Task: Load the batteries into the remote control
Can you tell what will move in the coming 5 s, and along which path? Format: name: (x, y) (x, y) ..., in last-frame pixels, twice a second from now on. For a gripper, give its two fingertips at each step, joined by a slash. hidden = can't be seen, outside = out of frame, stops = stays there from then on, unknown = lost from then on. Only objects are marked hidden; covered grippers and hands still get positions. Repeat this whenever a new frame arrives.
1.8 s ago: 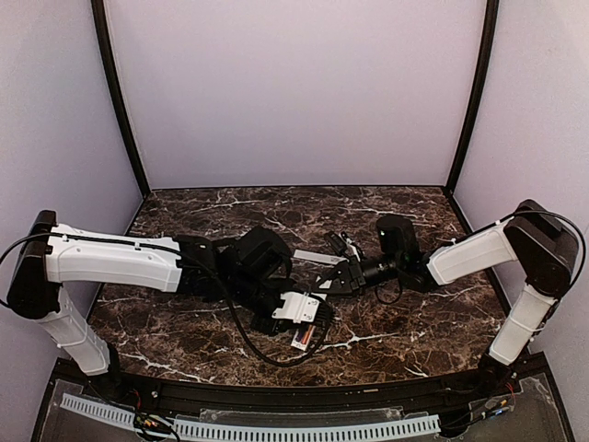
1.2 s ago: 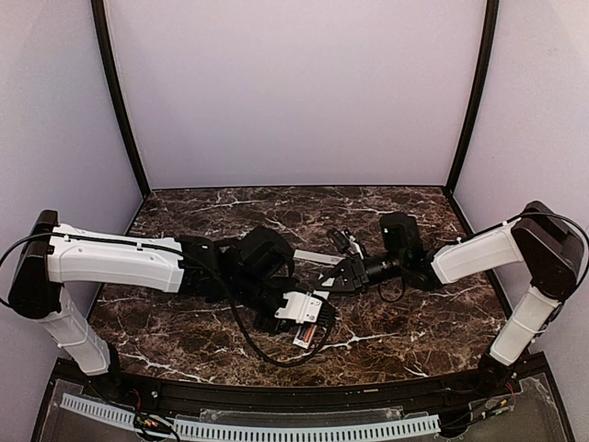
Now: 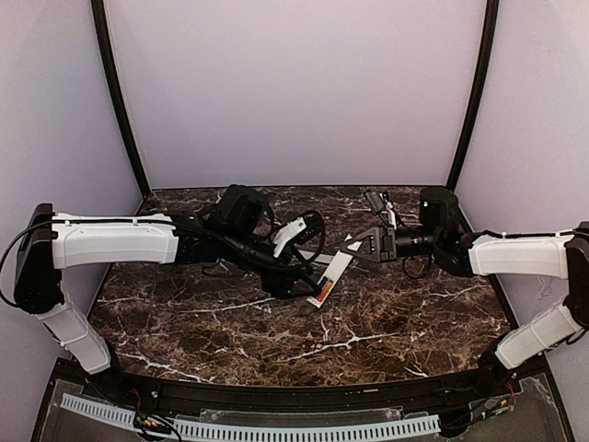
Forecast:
white remote control: (334, 272) (334, 272) (335, 268) (335, 264) (335, 264) (334, 265) (329, 264) (315, 271) (296, 298) (287, 314) (285, 317)
robot's left gripper: (312, 272)/(319, 291) (322, 279)/(327, 290) (321, 282)/(325, 291) (313, 267)/(324, 289) (324, 253)/(337, 277) (324, 255)/(333, 270) (325, 260)/(333, 273) (315, 263)/(322, 274) (295, 295)/(297, 306) (286, 313)/(287, 324) (285, 310)/(286, 327)
robot's right gripper: (341, 248)/(341, 248) (341, 247)/(341, 247) (341, 244)/(341, 244) (343, 242)/(344, 242) (341, 243)/(343, 245) (342, 241)/(344, 243) (338, 246)/(341, 249) (346, 242)/(354, 251) (369, 235)/(378, 242) (368, 244)/(378, 248) (366, 250)/(374, 254)

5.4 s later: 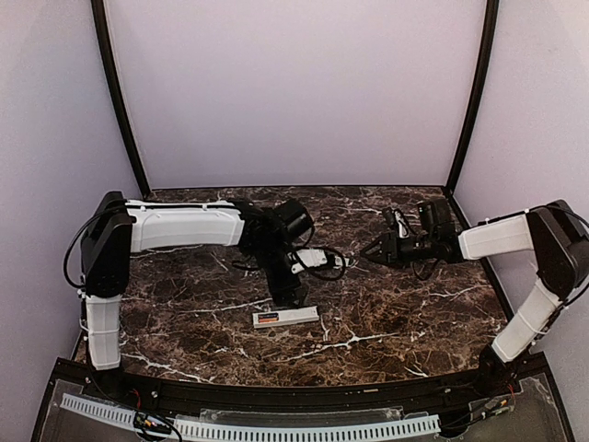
white battery cover: (321, 258) (321, 258) (321, 258) (321, 258) (321, 258) (322, 257) (327, 253) (328, 254) (328, 255) (324, 263) (318, 275)
robot's left gripper: (291, 279)/(299, 306) (276, 216)/(297, 222) (291, 243)/(304, 244) (298, 250)/(305, 250) (298, 251)/(304, 250) (296, 252)/(301, 251) (292, 253)/(297, 252) (291, 250)/(300, 249) (301, 253)/(310, 251) (292, 267)/(299, 267) (288, 279)/(295, 278)
robot's right gripper: (361, 253)/(370, 258) (354, 256)/(361, 261) (350, 258)/(356, 264) (350, 260)/(356, 265) (350, 260)/(355, 266) (349, 259)/(354, 265) (347, 258)/(353, 264) (356, 254)/(362, 260) (351, 251)/(357, 257) (347, 266)/(350, 271) (346, 277)/(347, 281)

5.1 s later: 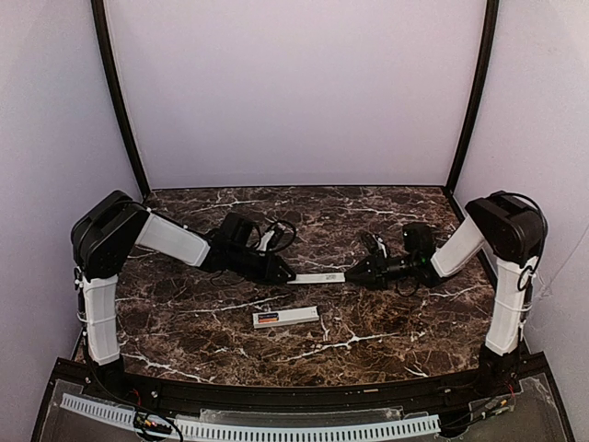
white battery cover: (317, 278) (318, 279) (319, 279) (306, 267) (294, 282) (288, 290) (281, 303) (271, 326) (277, 351) (279, 358) (279, 358)
robot's left gripper: (288, 279)/(295, 278) (291, 282)/(299, 282) (279, 263)/(298, 268) (262, 231)/(277, 267) (273, 282)/(274, 306) (271, 286)/(272, 299) (267, 300)/(269, 311) (248, 300)/(249, 306) (244, 301)/(247, 321) (246, 299)/(252, 326) (246, 298)/(252, 323)
robot's right gripper: (345, 275)/(346, 278) (342, 281)/(343, 283) (344, 280)/(345, 281) (332, 268)/(332, 269) (313, 283)/(313, 283) (312, 286)/(312, 288) (314, 285)/(317, 286) (307, 307)/(309, 293) (302, 323)/(302, 306) (303, 324)/(305, 304) (302, 316)/(303, 306)

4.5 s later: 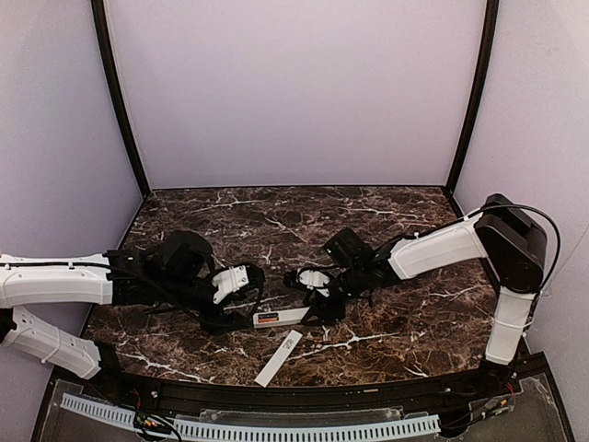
white remote control: (285, 317) (284, 309) (301, 299) stops
white battery cover: (279, 358) (279, 358) (279, 358) (278, 357) (276, 348) (277, 343) stops
robot's left gripper: (246, 298)/(252, 325) (246, 299)/(252, 323) (264, 335)/(267, 363) (270, 354)/(275, 384) (268, 347)/(271, 363) (270, 333)/(269, 350) (298, 330)/(297, 352) (302, 338)/(302, 350) (302, 340)/(302, 351) (303, 334)/(303, 352) (298, 339)/(299, 356)
robot's right gripper: (303, 324)/(305, 304) (303, 316)/(304, 306) (322, 309)/(326, 294) (322, 292)/(335, 265) (331, 263)/(350, 235) (332, 282)/(343, 256) (345, 277)/(356, 261) (352, 302)/(357, 300) (343, 330)/(348, 332) (333, 333)/(337, 337) (338, 332)/(345, 338)

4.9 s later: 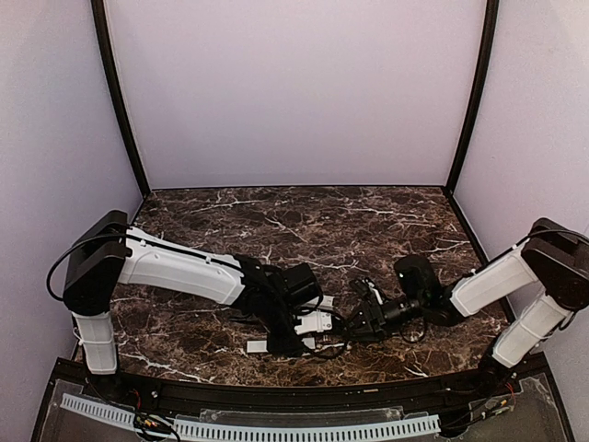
robot's left gripper: (298, 339)/(298, 357) (300, 340)/(301, 352) (303, 340)/(304, 350) (305, 340)/(306, 350) (307, 340)/(307, 350) (303, 336)/(305, 356) (304, 340)/(305, 356) (306, 341)/(307, 351) (308, 339)/(309, 349) (291, 322)/(294, 344) (253, 339)/(258, 348)
robot's right gripper: (338, 332)/(344, 337) (332, 338)/(337, 346) (329, 335)/(333, 344) (323, 334)/(328, 343) (317, 336)/(325, 345) (317, 337)/(324, 345) (318, 338)/(324, 346) stops

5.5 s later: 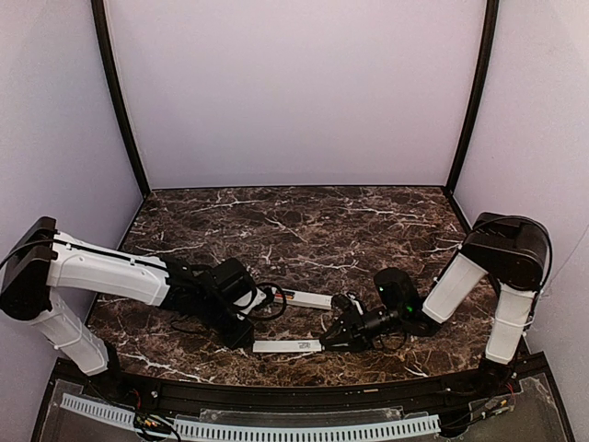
white battery cover: (287, 345) (288, 345) (291, 345) (296, 344) (299, 340) (296, 319) (298, 308) (301, 304) (303, 300) (304, 296) (302, 292)
robot's left gripper: (247, 338)/(252, 343) (248, 341)/(252, 345) (252, 344)/(256, 347) (256, 344)/(260, 347) (255, 340)/(263, 348) (265, 292)/(275, 331) (295, 299)/(293, 316) (298, 296)/(296, 315) (299, 293)/(298, 306) (294, 278)/(290, 305) (297, 285)/(292, 313)
robot's right gripper: (321, 341)/(326, 347) (321, 341)/(326, 347) (321, 341)/(326, 347) (321, 342)/(325, 346) (322, 342)/(323, 343) (325, 317)/(325, 318) (325, 309)/(325, 310) (327, 306)/(327, 307) (328, 301)/(329, 302) (326, 298)/(327, 299) (322, 293)/(323, 294)

